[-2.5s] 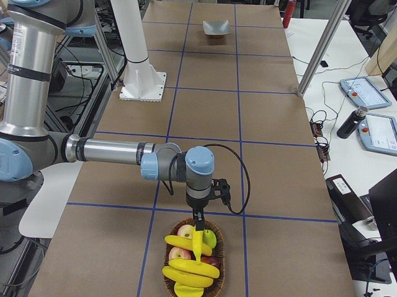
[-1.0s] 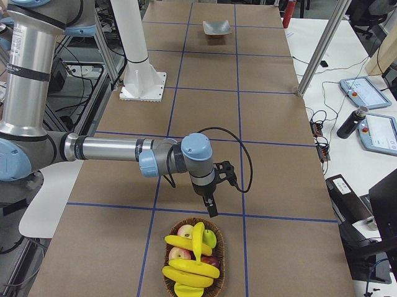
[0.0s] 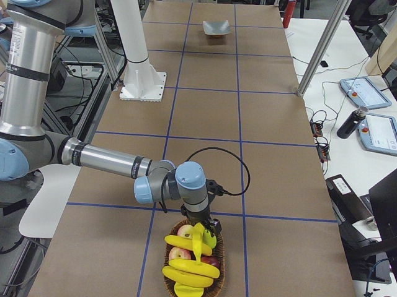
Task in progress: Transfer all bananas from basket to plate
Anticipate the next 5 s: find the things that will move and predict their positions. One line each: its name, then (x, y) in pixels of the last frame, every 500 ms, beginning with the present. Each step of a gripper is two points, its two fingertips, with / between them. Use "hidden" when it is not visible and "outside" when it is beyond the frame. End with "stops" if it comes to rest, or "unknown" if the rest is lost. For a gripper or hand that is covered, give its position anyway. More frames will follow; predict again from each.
curved yellow banana: (197, 241) (200, 243) (202, 245) (206, 234) (212, 211) (224, 185) (238, 156) (243, 131) (244, 106) (239, 88) (230, 76)
robot's left gripper: (216, 1)/(214, 3) (215, 1)/(214, 3) (215, 1)/(214, 3) (215, 1)/(214, 3) (219, 0)/(217, 2) outside outside (240, 16)/(236, 16) (234, 32)/(234, 32) (229, 41)/(234, 40) (225, 45)/(232, 44)
robot's right gripper: (194, 223)/(213, 235) (190, 235)/(209, 245) (200, 237)/(210, 242) (204, 233)/(213, 237) (210, 208)/(219, 213) (227, 183)/(234, 190) (241, 154)/(248, 160) (246, 128)/(251, 134) (246, 104)/(251, 109) (240, 79)/(245, 83) (224, 65)/(229, 67)

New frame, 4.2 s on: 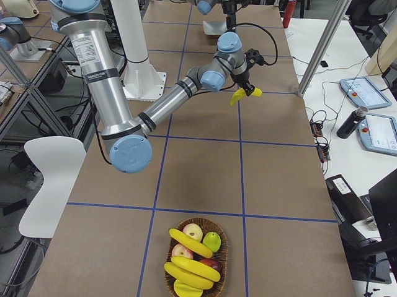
curved yellow banana: (244, 94) (235, 82) (225, 70) (215, 58) (213, 54) (214, 52) (215, 50) (216, 47) (214, 36) (212, 22) (211, 15)
robot's left gripper: (231, 38)/(233, 37) (227, 43)/(234, 42) (224, 45)/(231, 44) (221, 49)/(231, 47) (218, 53)/(228, 52) (220, 55)/(225, 54) (220, 54)/(224, 54) (222, 49)/(226, 49) (217, 40)/(220, 40) (217, 24)/(219, 24) (216, 15)/(217, 15)
robot's right gripper: (244, 91)/(249, 95) (233, 70)/(238, 73) (219, 62)/(224, 64) (213, 57)/(218, 58) (212, 53)/(216, 54) (212, 52)/(216, 54) (211, 49)/(218, 53) (216, 48)/(225, 56) (228, 58)/(236, 69) (234, 80)/(239, 93) (234, 108)/(242, 121)

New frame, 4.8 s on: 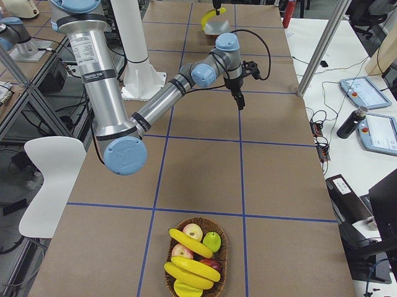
curved yellow banana: (211, 15) (212, 15) (213, 15) (217, 17) (227, 22) (238, 28) stops
robot's left gripper: (217, 17)/(218, 18) (217, 14)/(217, 15) (219, 15)/(219, 17) (223, 19)/(223, 20) (224, 19)/(224, 21) (225, 19)/(224, 21) (225, 19)/(225, 20) (229, 16)/(227, 18) (231, 9)/(228, 13) (233, 5)/(229, 10) (242, 9)/(238, 14)
robot's right gripper: (235, 96)/(241, 109) (230, 121)/(240, 135) (229, 127)/(240, 141) (230, 128)/(241, 142) (230, 128)/(241, 142) (231, 128)/(241, 142) (231, 128)/(241, 142) (234, 138)/(242, 155) (233, 164)/(241, 183) (218, 187)/(226, 208) (219, 187)/(226, 208)

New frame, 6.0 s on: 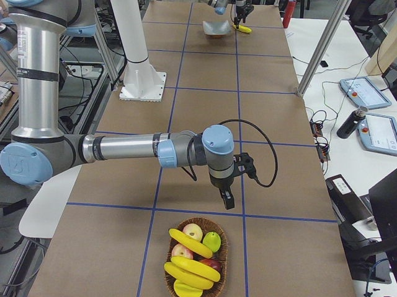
curved yellow banana: (241, 28) (242, 28) (242, 28) (242, 28) (240, 21) (238, 12) (233, 12) (227, 18) (221, 25) (218, 28) (218, 28)
robot's left gripper: (243, 25)/(237, 30) (243, 24)/(238, 29) (242, 24)/(237, 30) (240, 27)/(236, 30) (238, 26)/(236, 28) (241, 11)/(239, 12) (224, 14)/(223, 16) (217, 19)/(217, 21) (218, 17)/(216, 22) (220, 14)/(217, 18) (221, 13)/(218, 17)
robot's right gripper: (221, 186)/(228, 207) (220, 186)/(228, 207) (220, 186)/(228, 207) (221, 187)/(229, 207) (221, 186)/(229, 207) (221, 187)/(229, 207) (220, 187)/(228, 208) (220, 187)/(228, 208) (219, 188)/(227, 209) (210, 205)/(217, 228) (206, 228)/(203, 253)

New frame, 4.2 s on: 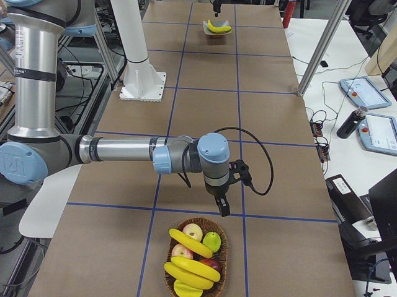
long yellow banana: (191, 243) (191, 243) (191, 243) (191, 243) (191, 243) (190, 243) (190, 243) (197, 236) (208, 217) (223, 180) (239, 143)
robot's left gripper: (219, 15)/(216, 19) (220, 14)/(217, 17) (221, 13)/(218, 16) (221, 12)/(218, 16) (221, 13)/(218, 16) (222, 12)/(219, 16) (222, 12)/(219, 16) (222, 12)/(219, 16) (223, 12)/(219, 16) (229, 17)/(224, 20) (227, 35)/(221, 35)
robot's right gripper: (216, 192)/(224, 214) (207, 216)/(209, 240) (207, 237)/(200, 260) (212, 235)/(201, 256) (205, 233)/(195, 252) (201, 235)/(192, 253) (198, 242)/(193, 252) (202, 239)/(198, 250) (217, 215)/(213, 225) (234, 186)/(230, 195) (250, 148)/(246, 156)

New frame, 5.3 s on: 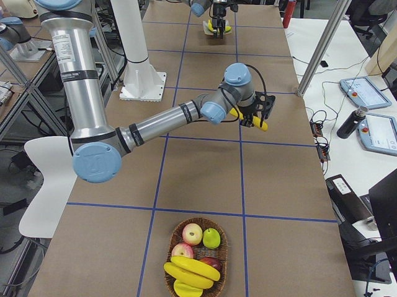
long yellow banana: (249, 119) (239, 91) (228, 63) (223, 54) (219, 50) (215, 45) (215, 44) (216, 42) (219, 36) (221, 31) (219, 25)
robot's left gripper: (221, 41)/(215, 40) (215, 44)/(209, 42) (211, 46)/(205, 43) (206, 45)/(201, 42) (205, 46)/(200, 42) (203, 47)/(199, 44) (201, 47)/(199, 46) (202, 48)/(200, 46) (209, 46)/(207, 45) (212, 36)/(211, 36) (211, 29)/(209, 31)
robot's right gripper: (256, 117)/(252, 124) (248, 77)/(245, 84) (234, 58)/(231, 65) (224, 50)/(222, 57) (219, 48)/(217, 55) (218, 43)/(215, 50) (218, 42)/(216, 50) (220, 37)/(217, 54) (230, 51)/(226, 68) (234, 83)/(230, 98) (231, 114)/(230, 129)

